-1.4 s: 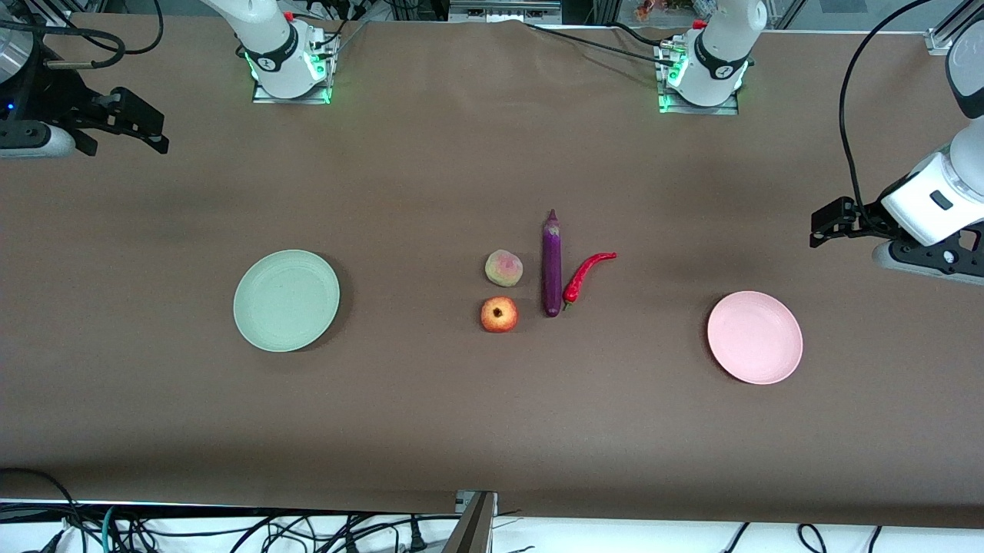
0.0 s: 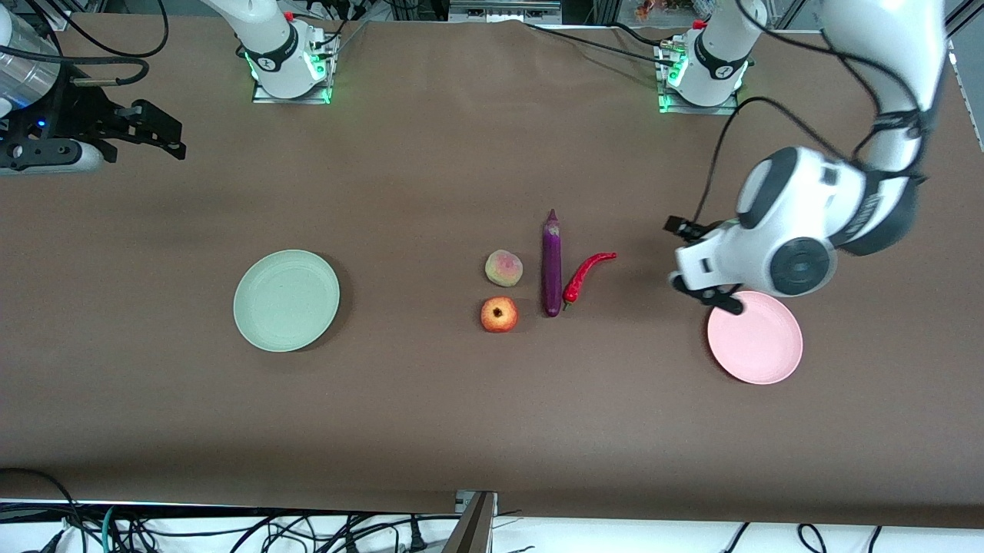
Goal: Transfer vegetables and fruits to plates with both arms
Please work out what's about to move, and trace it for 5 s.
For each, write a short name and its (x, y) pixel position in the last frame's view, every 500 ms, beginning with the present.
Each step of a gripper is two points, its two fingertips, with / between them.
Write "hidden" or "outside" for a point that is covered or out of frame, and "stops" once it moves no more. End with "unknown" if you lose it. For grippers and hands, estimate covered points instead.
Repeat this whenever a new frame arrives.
red chili pepper: (586, 275) (586, 275) (586, 275) (589, 277) (592, 278) hidden (749, 318) (740, 324) stops
pale pink-green peach: (503, 267) (503, 267) (503, 267) (503, 267) (503, 267) (503, 267) (503, 267) (501, 268) (480, 274) (398, 287) (289, 307)
robot's left gripper: (674, 228)/(717, 246) (599, 251)/(635, 274) (570, 261)/(602, 284) (578, 270)/(594, 282) (609, 270)/(616, 274) (706, 291)/(714, 295) (746, 302)/(754, 306) (739, 307)/(764, 320) (702, 278)/(743, 302) (605, 249)/(648, 257) (540, 252)/(580, 255)
robot's right gripper: (118, 158)/(181, 155) (137, 172)/(197, 169) (221, 220)/(274, 220) (363, 263)/(410, 273) (451, 278)/(491, 291) (478, 276)/(515, 290) (490, 267)/(527, 279) (488, 269)/(519, 281) (469, 278)/(500, 289) (383, 287)/(419, 295) (251, 324)/(286, 324)

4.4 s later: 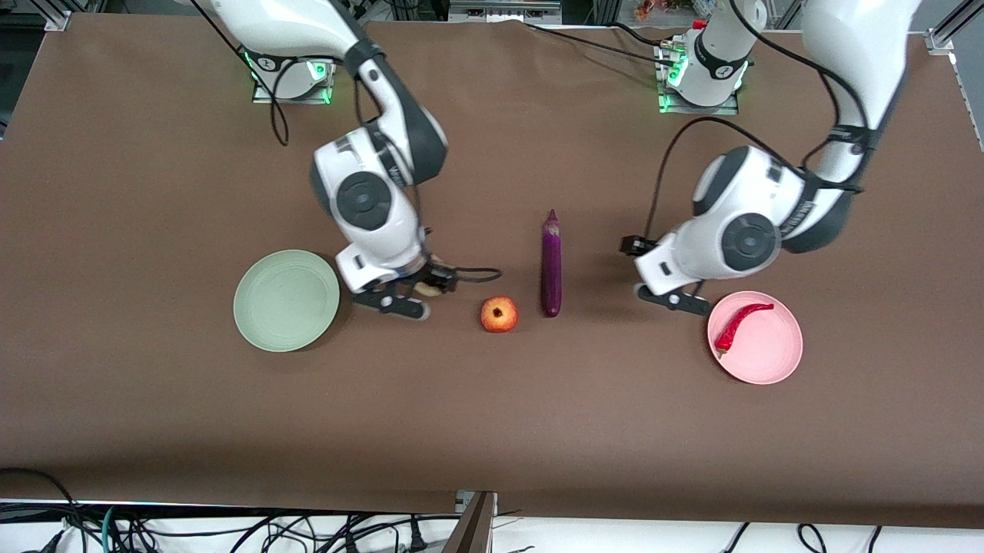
purple eggplant: (552, 266) (552, 266) (554, 266) (584, 273) (674, 296) (755, 313) (759, 318) stops
pale pink-green peach: (427, 281) (303, 304) (263, 313) (275, 310) hidden (268, 318) stops
red-orange pomegranate: (498, 315) (498, 315) (498, 315) (498, 315) (498, 315) (499, 315) (502, 317) (484, 322) (407, 334) (319, 320) (301, 311)
robot's left gripper: (631, 251)/(673, 263) (543, 249)/(583, 252) (537, 261)/(571, 264) (556, 268)/(572, 269) (666, 287)/(682, 290) (756, 305)/(772, 310) (757, 307)/(790, 317) (752, 311)/(801, 324) (752, 300)/(806, 309) (814, 259)/(877, 263) (797, 209)/(858, 213)
robot's right gripper: (408, 280)/(444, 289) (277, 319)/(313, 321) (245, 324)/(277, 324) (263, 320)/(303, 321) (358, 293)/(400, 306) (470, 297)/(506, 313) (483, 306)/(518, 322) (486, 312)/(515, 324) (413, 324)/(448, 334) (275, 322)/(311, 325) (275, 300)/(307, 305)

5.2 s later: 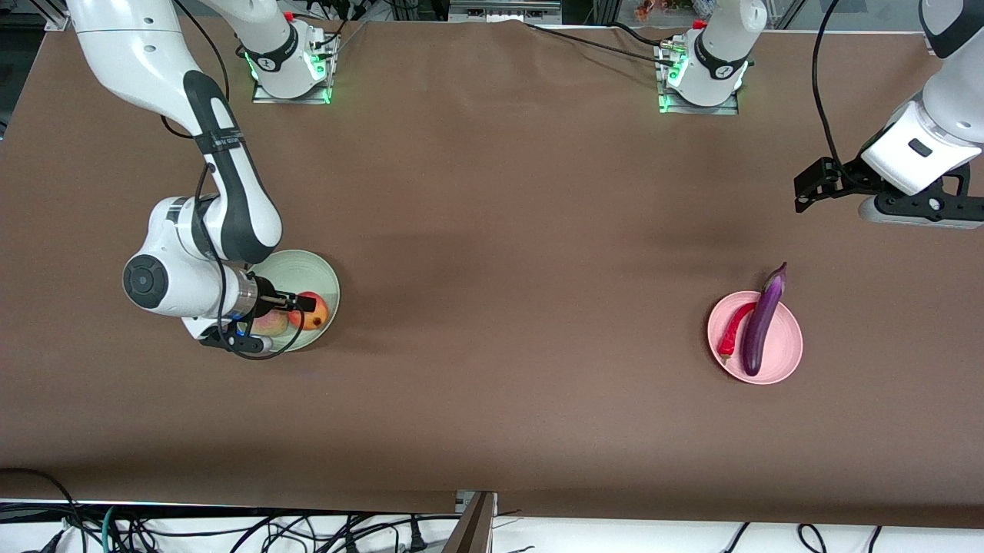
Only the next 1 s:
robot's right gripper: (273, 301)/(310, 306) (243, 305)/(287, 308) (141, 210)/(198, 212)

